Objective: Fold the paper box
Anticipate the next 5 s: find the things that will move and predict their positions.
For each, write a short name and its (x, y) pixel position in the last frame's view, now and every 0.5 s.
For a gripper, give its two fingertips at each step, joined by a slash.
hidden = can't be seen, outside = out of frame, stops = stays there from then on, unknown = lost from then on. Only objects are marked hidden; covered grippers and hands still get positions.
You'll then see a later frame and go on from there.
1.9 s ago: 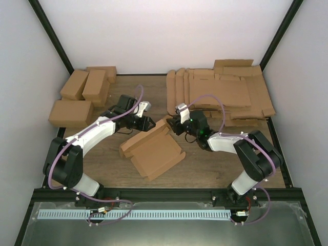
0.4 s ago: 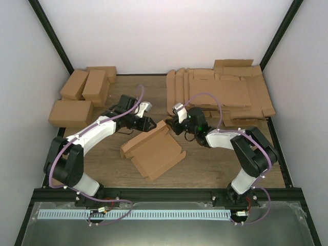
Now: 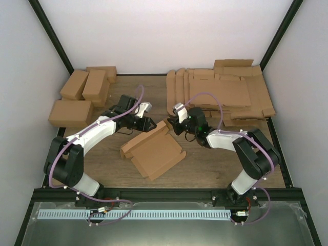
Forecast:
robot's right gripper: (168, 120)/(168, 119) (168, 121)/(169, 121) (168, 121)/(168, 121) (165, 123)/(169, 122) (166, 130)/(171, 127) (169, 132)/(174, 129) (171, 132)/(174, 130) (169, 131)/(174, 129) (166, 131)/(169, 130) (169, 134)/(169, 134) (170, 138)/(170, 137)

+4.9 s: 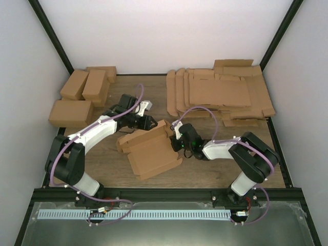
brown cardboard box with lid: (150, 148) (156, 153) (171, 152) (175, 152) (174, 152) (172, 156) stops
robot's left gripper: (151, 123)/(157, 125) (147, 126)/(156, 128) (149, 130)/(158, 132) (151, 130)/(159, 132) (152, 131)/(159, 132) (152, 132)/(159, 133) (154, 133)/(160, 134) (155, 132)/(161, 134) (156, 132)/(162, 134) stops
robot's right gripper: (170, 137)/(170, 137) (168, 137)/(169, 137) (164, 130)/(165, 130) (165, 128)/(165, 128) (166, 132)/(166, 132) (167, 139)/(167, 139) (163, 142)/(168, 140) (179, 132)/(185, 130) (168, 123)/(173, 120) (167, 130)/(171, 125) (169, 132)/(173, 127)

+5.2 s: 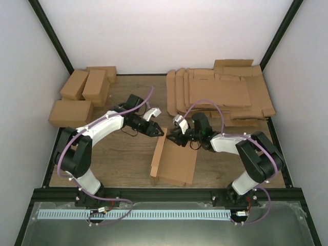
brown cardboard box with lid: (173, 157) (174, 156) (175, 156) (172, 156) (168, 156) (167, 156) (165, 152) (168, 141) (170, 132) (166, 127) (154, 120)
robot's left gripper: (158, 133)/(163, 134) (159, 133)/(163, 134) (160, 132)/(164, 134) (160, 131)/(165, 132) (159, 131)/(165, 132) (159, 131)/(165, 133) (152, 127)/(163, 131) (126, 114)/(143, 120) (133, 134)/(146, 135) (147, 135)/(148, 135) (137, 126)/(138, 126)
robot's right gripper: (167, 137)/(170, 132) (165, 136)/(168, 131) (164, 135)/(167, 131) (164, 132)/(165, 130) (167, 133)/(170, 129) (166, 132)/(168, 129) (168, 129)/(169, 128) (185, 126)/(186, 126) (191, 125)/(192, 125) (189, 123)/(191, 124) (180, 137)/(188, 139)

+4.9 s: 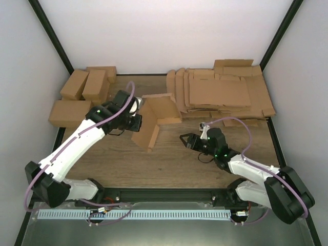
brown cardboard box with lid: (154, 119) (154, 125) (154, 131) (154, 133) (155, 133) (155, 133) (155, 133) stops
robot's left gripper: (138, 123)/(139, 123) (134, 130)/(135, 130) (140, 134)/(141, 135) (140, 135)/(141, 135) (141, 135)/(143, 136) (136, 119)/(150, 122) (136, 121)/(143, 119) (144, 116)/(148, 115) (144, 116)/(149, 114) (137, 112)/(140, 110) (146, 116)/(149, 114)
robot's right gripper: (180, 136)/(188, 139) (180, 135)/(186, 136) (177, 113)/(181, 115) (180, 115)/(184, 117) (178, 117)/(181, 118) (177, 117)/(180, 118) (177, 116)/(180, 117) (175, 118)/(178, 118) stops

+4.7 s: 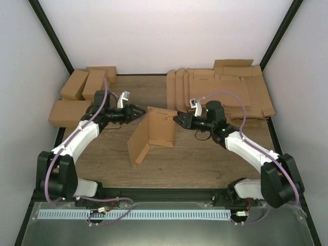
robot's left gripper: (142, 114)/(145, 112) (147, 116)/(149, 115) (147, 117)/(149, 116) (149, 119)/(151, 119) (148, 119)/(151, 119) (143, 118)/(149, 117) (138, 115)/(145, 115) (137, 121)/(145, 122) (137, 123)/(143, 124) (140, 123)/(145, 124) (143, 122)/(148, 122)
robot's right gripper: (174, 118)/(177, 119) (174, 118)/(177, 118) (178, 112)/(183, 110) (164, 105)/(169, 101) (162, 122)/(165, 118) (161, 123)/(166, 118) (161, 122)/(167, 115) (160, 121)/(165, 114) (158, 121)/(164, 113) (159, 120)/(164, 114) (161, 116)/(164, 112)

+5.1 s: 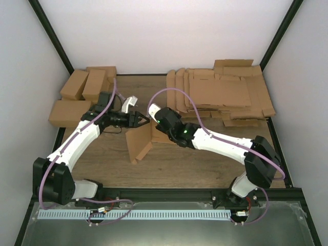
brown cardboard box with lid: (150, 136) (145, 128) (148, 131) (152, 134) (153, 135) (153, 135) (153, 135) (154, 134) (161, 127) (165, 126) (166, 127)
robot's left gripper: (144, 121)/(149, 121) (126, 98)/(139, 100) (121, 119)/(136, 119) (124, 136)/(137, 134) (121, 135)/(136, 132) (126, 133)/(136, 131) (128, 132)/(134, 131) (131, 129)/(131, 129) (138, 117)/(138, 117) (144, 116)/(145, 116) (147, 117)/(147, 116)
robot's right gripper: (162, 115)/(164, 111) (169, 117)/(169, 117) (176, 134)/(176, 134) (175, 141)/(178, 140) (175, 140)/(178, 138) (169, 135)/(179, 131) (169, 117)/(179, 112) (166, 111)/(168, 109) (176, 107)/(177, 107) (181, 110)/(182, 110) (183, 114)/(184, 114)

